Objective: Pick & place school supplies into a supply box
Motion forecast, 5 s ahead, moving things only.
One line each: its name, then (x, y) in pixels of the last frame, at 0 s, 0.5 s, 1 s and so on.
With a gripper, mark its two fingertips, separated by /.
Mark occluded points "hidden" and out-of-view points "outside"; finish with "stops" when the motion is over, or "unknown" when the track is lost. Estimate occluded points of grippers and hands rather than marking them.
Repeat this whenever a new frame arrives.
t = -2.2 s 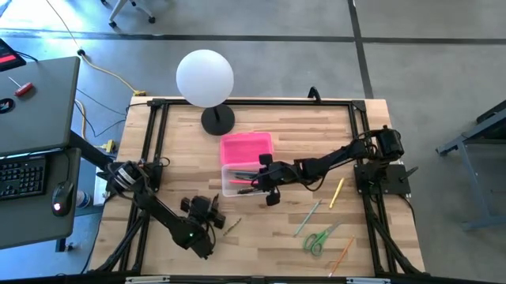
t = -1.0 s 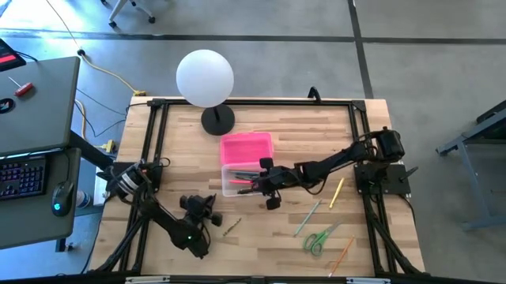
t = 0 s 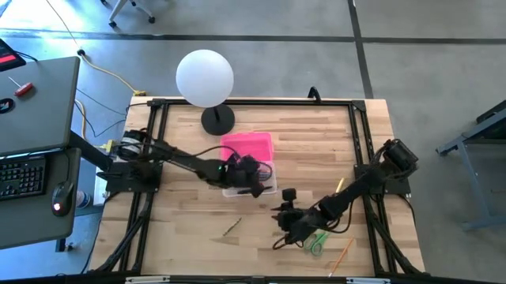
robot's left gripper: (257, 170)/(259, 172) (258, 167)/(263, 173) (265, 166)/(269, 172) (267, 167)/(270, 173) (270, 164)/(273, 171) (270, 164)/(274, 171) (270, 164)/(273, 171) (270, 165)/(273, 171) (258, 157)/(262, 164) (250, 154)/(256, 160) (251, 152)/(257, 159)
robot's right gripper: (271, 216)/(271, 212) (281, 201)/(283, 197) (294, 223)/(293, 219) (301, 230)/(299, 225) (305, 225)/(302, 221) (302, 228)/(300, 224) (300, 226)/(298, 223) (292, 225)/(292, 224) (264, 206)/(264, 206) (245, 175)/(245, 175) (238, 182)/(238, 181)

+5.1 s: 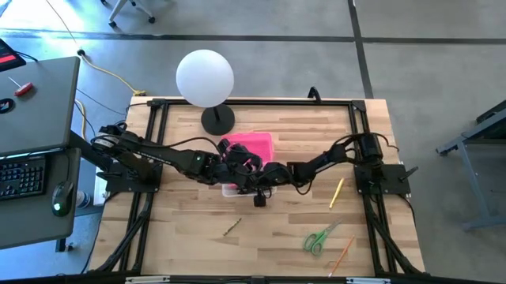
robot's left gripper: (251, 152)/(256, 159) (251, 152)/(256, 159) (251, 152)/(256, 159) (251, 152)/(256, 159) (251, 152)/(256, 159) (252, 152)/(257, 159) (253, 153)/(258, 160) (253, 153)/(258, 160) (252, 153)/(258, 160) (251, 158)/(256, 165) (237, 160)/(243, 168)
robot's right gripper: (238, 184)/(238, 183) (237, 183)/(237, 183) (239, 181)/(239, 176) (264, 196)/(264, 190) (319, 200)/(318, 193) (338, 204)/(337, 197) (336, 199)/(334, 193) (339, 193)/(336, 188) (338, 190)/(337, 189) (297, 185)/(296, 184) (248, 181)/(248, 180)

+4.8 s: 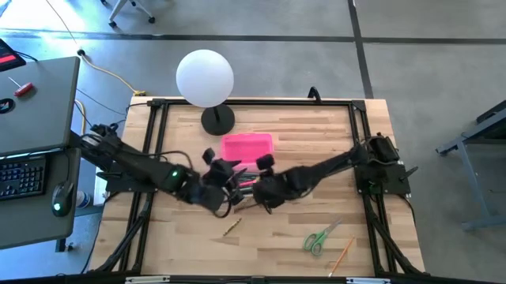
orange pencil: (342, 256) (342, 256) (342, 256) (342, 256) (342, 256) (342, 256) (342, 256) (341, 256) (341, 256) (329, 251) (283, 189)
robot's right gripper: (263, 176)/(262, 176) (251, 182)/(250, 180) (252, 177)/(251, 172) (291, 214)/(290, 209) (326, 253)/(323, 249) (343, 259)/(339, 256) (339, 265)/(335, 262) (337, 261)/(334, 258) (330, 267)/(329, 266) (317, 263)/(316, 262) (272, 187)/(272, 187)

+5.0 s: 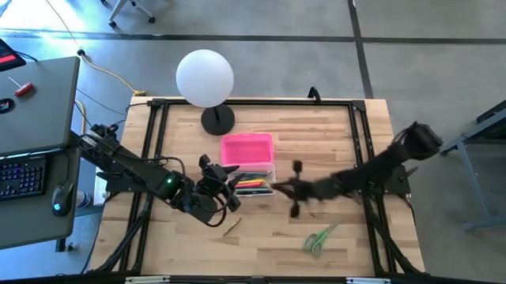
orange pencil: (283, 189) (253, 179) stops
robot's left gripper: (239, 165)/(245, 173) (239, 165)/(245, 173) (239, 165)/(245, 173) (240, 165)/(245, 173) (249, 175)/(253, 184) (248, 188)/(251, 197) (233, 220)/(237, 227) (233, 217)/(237, 223) (234, 215)/(238, 222) (231, 215)/(236, 220) (230, 217)/(232, 219)
robot's right gripper: (272, 187)/(272, 187) (243, 180)/(243, 180) (231, 179)/(231, 177) (245, 189)/(245, 186) (289, 221)/(287, 218) (310, 225)/(309, 222) (313, 228)/(312, 225) (312, 227)/(311, 224) (310, 225)/(309, 221) stops

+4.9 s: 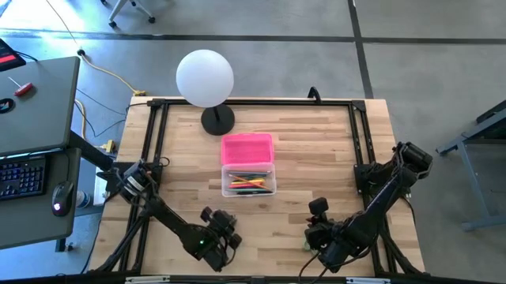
green scissors: (320, 239) (320, 239) (320, 239) (320, 239) hidden (320, 239) hidden (325, 230) (303, 222) hidden hidden
robot's left gripper: (229, 217)/(234, 221) (238, 220)/(239, 221) (256, 181)/(257, 182) (258, 175)/(260, 180) (262, 171)/(265, 176) (255, 154)/(258, 161) (240, 169)/(244, 176) (232, 198)/(233, 200) (235, 189)/(236, 191) (239, 176)/(240, 177) (235, 174)/(235, 175)
robot's right gripper: (308, 223)/(308, 219) (307, 222)/(306, 219) (307, 224)/(306, 221) (315, 246)/(313, 244) (310, 242)/(308, 239) (310, 237)/(308, 235) (312, 235)/(311, 233) (315, 231)/(313, 228) (291, 225)/(291, 225) (253, 175)/(253, 175) (227, 164)/(227, 164)

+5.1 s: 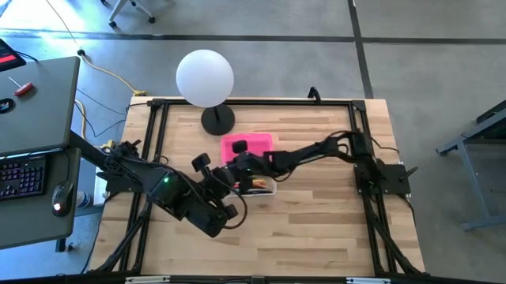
robot's left gripper: (234, 175)/(235, 177) (234, 174)/(235, 175) (229, 163)/(230, 164) (227, 160)/(228, 162) (227, 160)/(228, 161) (227, 158)/(228, 159) (209, 144)/(210, 146) (213, 157)/(213, 157) (216, 145)/(219, 146) stops
robot's right gripper: (227, 164)/(227, 164) (235, 166)/(234, 162) (235, 170)/(233, 166) (242, 162)/(242, 159) (243, 166)/(242, 164) (256, 163)/(256, 161) (295, 151)/(295, 150) (293, 155)/(293, 154) (290, 156)/(290, 156) (291, 151)/(291, 151) (287, 141)/(287, 141)

